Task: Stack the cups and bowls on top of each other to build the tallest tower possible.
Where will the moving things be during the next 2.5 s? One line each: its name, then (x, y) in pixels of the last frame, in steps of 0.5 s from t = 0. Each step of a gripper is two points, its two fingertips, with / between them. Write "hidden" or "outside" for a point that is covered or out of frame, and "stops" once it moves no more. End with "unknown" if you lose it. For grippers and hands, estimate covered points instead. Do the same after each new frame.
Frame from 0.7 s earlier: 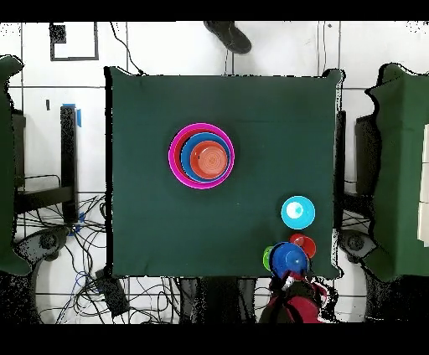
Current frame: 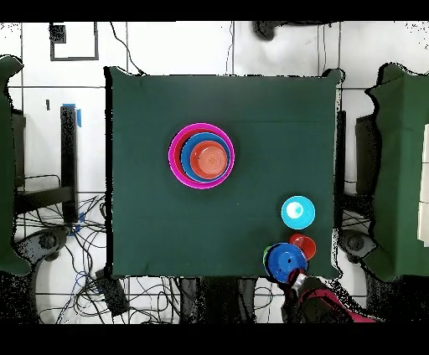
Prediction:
dark blue cup: (286, 263) (261, 246) (241, 229) (228, 219) (233, 220) (241, 218)
gripper: (305, 269)/(305, 269) (279, 251)/(279, 251) (257, 225)/(257, 225) (243, 220)/(243, 220) (250, 221)/(250, 221) (259, 222)/(259, 222)

